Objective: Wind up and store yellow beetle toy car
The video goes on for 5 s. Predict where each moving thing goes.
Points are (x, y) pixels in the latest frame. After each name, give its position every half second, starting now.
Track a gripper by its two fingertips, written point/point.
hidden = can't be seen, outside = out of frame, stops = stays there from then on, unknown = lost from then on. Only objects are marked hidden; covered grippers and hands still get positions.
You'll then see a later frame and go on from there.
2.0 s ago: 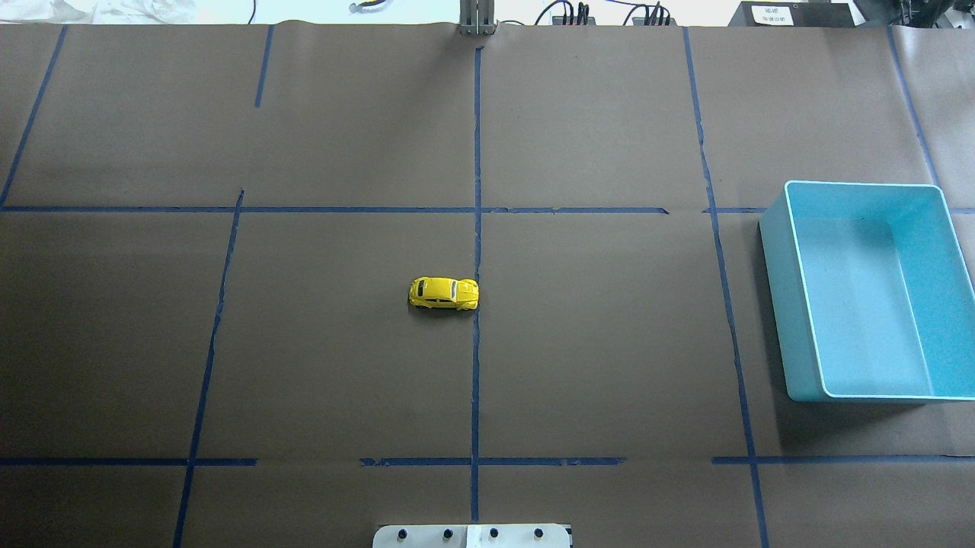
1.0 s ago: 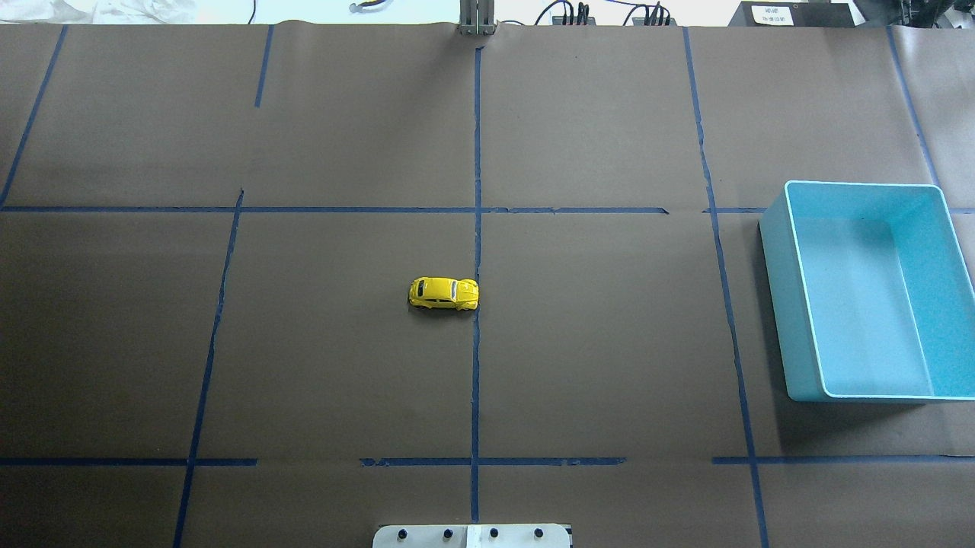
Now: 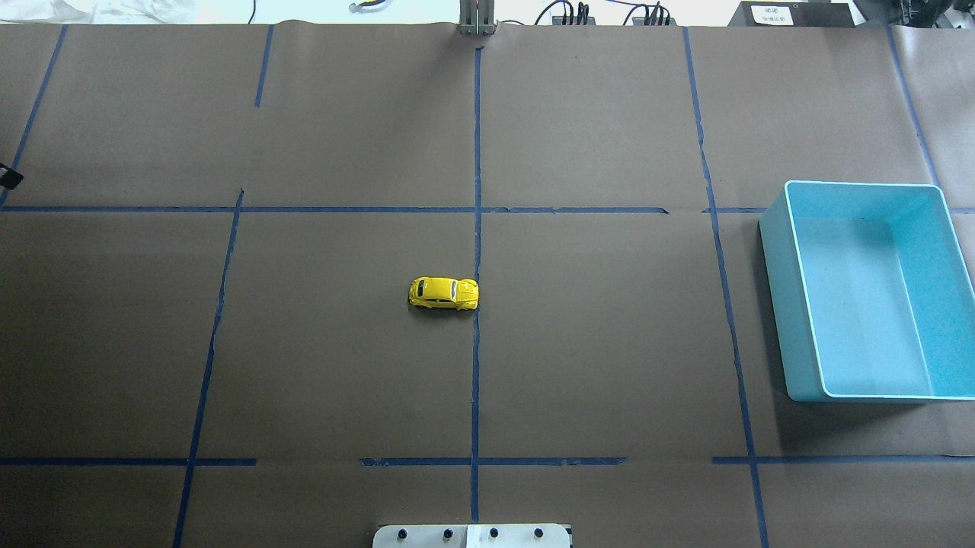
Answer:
robot's left gripper: outside/(30, 184) (162, 166)/(187, 210) (336, 226)/(349, 280) (402, 254)/(416, 311) (433, 238)/(439, 300) (439, 250)/(436, 310) (443, 253)/(439, 309) (446, 258)/(441, 312) (447, 268)/(442, 321) (447, 280)/(443, 320) (455, 283)/(452, 309)

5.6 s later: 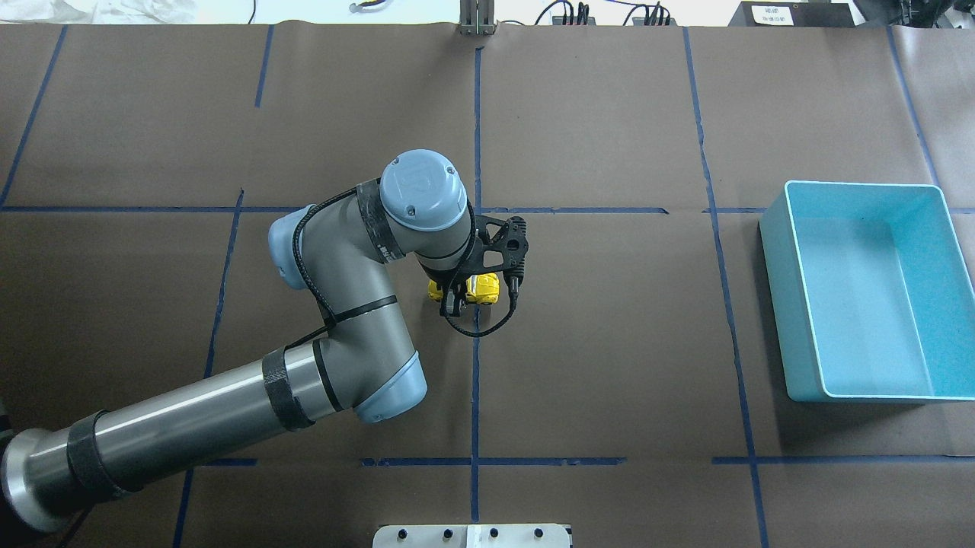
yellow beetle toy car: (463, 288) (466, 286) (465, 286) (462, 286) (456, 283) (449, 281) (441, 280) (432, 282) (423, 281) (409, 280) (399, 282)
robot's left gripper: (467, 280)/(464, 306) (470, 279)/(467, 305) (469, 278)/(466, 303) (465, 278)/(462, 304) (459, 276)/(456, 301) (451, 272)/(449, 298) (443, 273)/(440, 299) (434, 274)/(432, 299) (425, 273)/(422, 298) (414, 274)/(411, 299) (406, 276)/(403, 301)

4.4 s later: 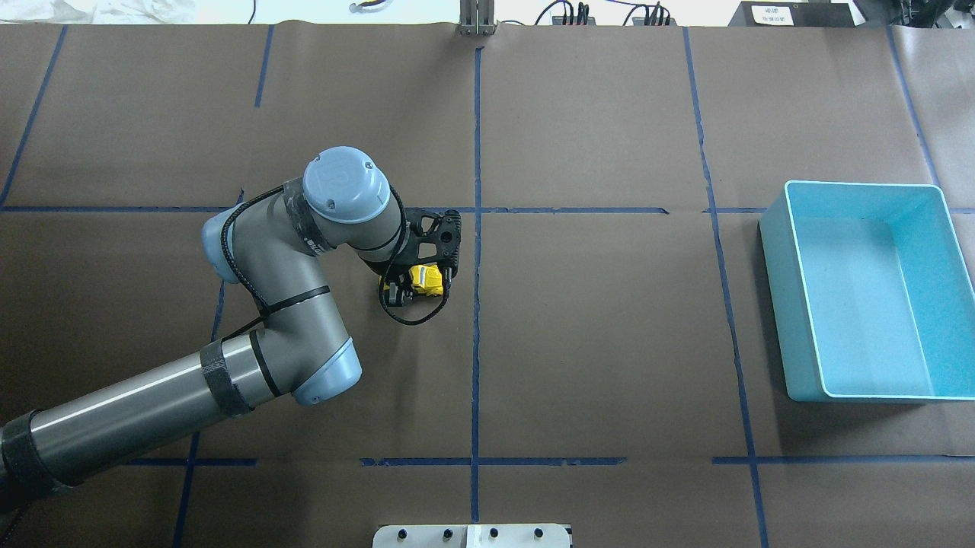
yellow beetle toy car: (411, 280) (401, 282) (395, 282) (406, 283) (504, 287) (599, 291) (694, 295) (733, 297) stops
robot's left gripper: (416, 273)/(414, 298) (408, 276)/(405, 301) (403, 276)/(400, 301) (400, 274)/(395, 311) (400, 264)/(393, 316) (400, 261)/(393, 313) (359, 228)/(355, 281) (265, 161)/(271, 214) (142, 129)/(158, 176) outside/(18, 171) outside
robot's right gripper: outside outside outside outside outside outside outside outside outside (840, 199)/(887, 159) (739, 257)/(768, 202)

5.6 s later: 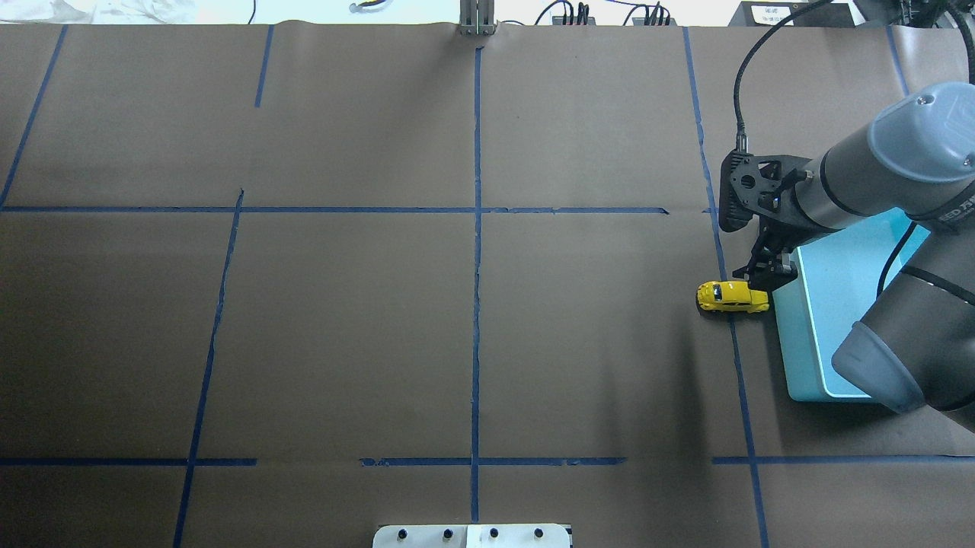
yellow beetle toy car: (733, 297) (733, 297) (733, 297) (733, 297) (733, 297) (733, 297) (733, 297) (733, 297) (733, 292) (734, 287) (740, 264)
robot's right gripper: (737, 274)/(739, 215) (743, 312)/(736, 255) (740, 328)/(729, 273) (748, 320)/(738, 266) (747, 311)/(737, 258) (738, 303)/(728, 252) (730, 305)/(720, 253) (732, 312)/(721, 261) (739, 316)/(729, 265) (731, 304)/(726, 278) (739, 275)/(735, 249)

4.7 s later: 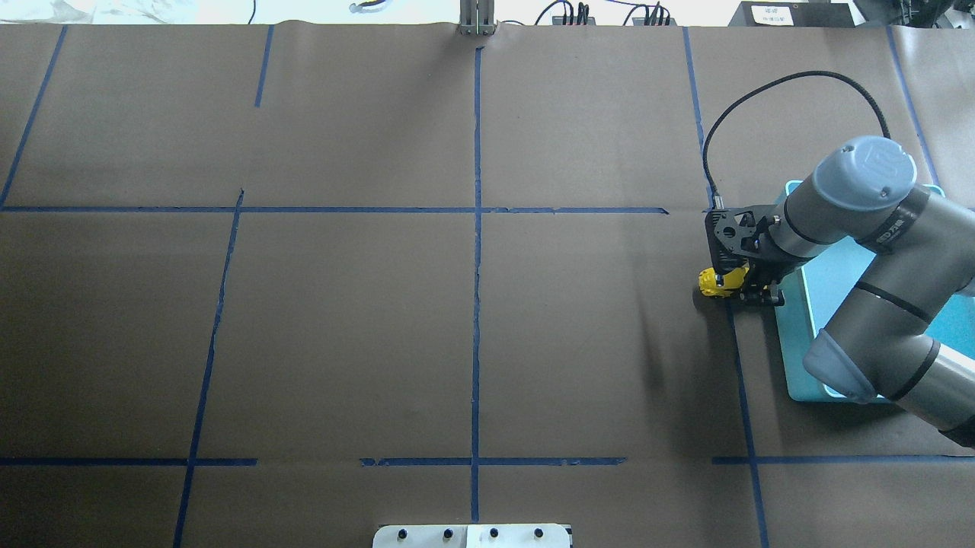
yellow beetle toy car: (734, 285) (745, 250) (794, 203) (840, 230) (886, 257) (867, 279) (843, 294) (845, 303) stops
robot's right gripper: (733, 295)/(728, 270) (747, 259)/(744, 232) (790, 222)/(788, 191) (886, 249)/(881, 218) (935, 286)/(925, 257) (868, 288)/(862, 262) (840, 306)/(834, 280) (849, 315)/(843, 290) (851, 322)/(843, 280) (850, 321)/(840, 268) (873, 282)/(867, 225)

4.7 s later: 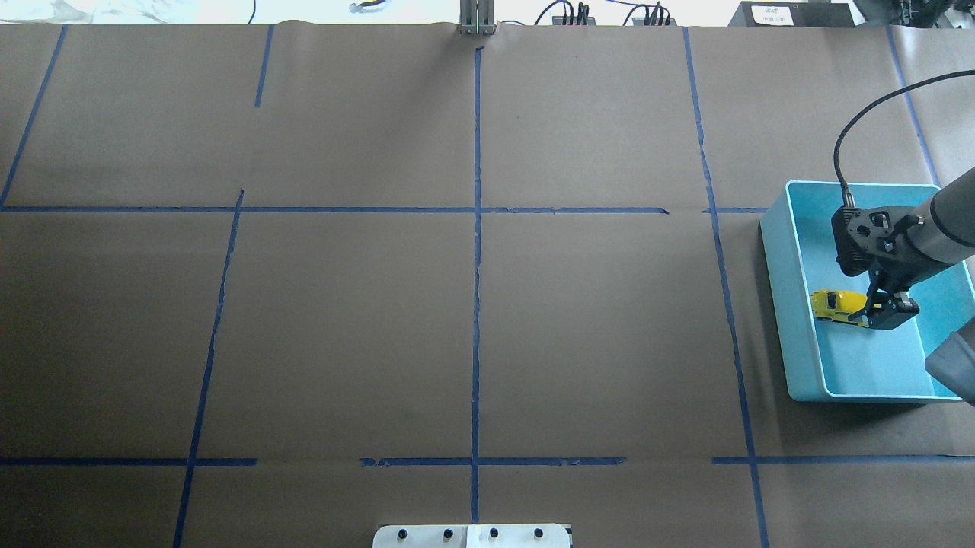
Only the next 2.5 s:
robot's right gripper: (852, 311)/(843, 256) (911, 254)/(915, 196) outside outside outside outside

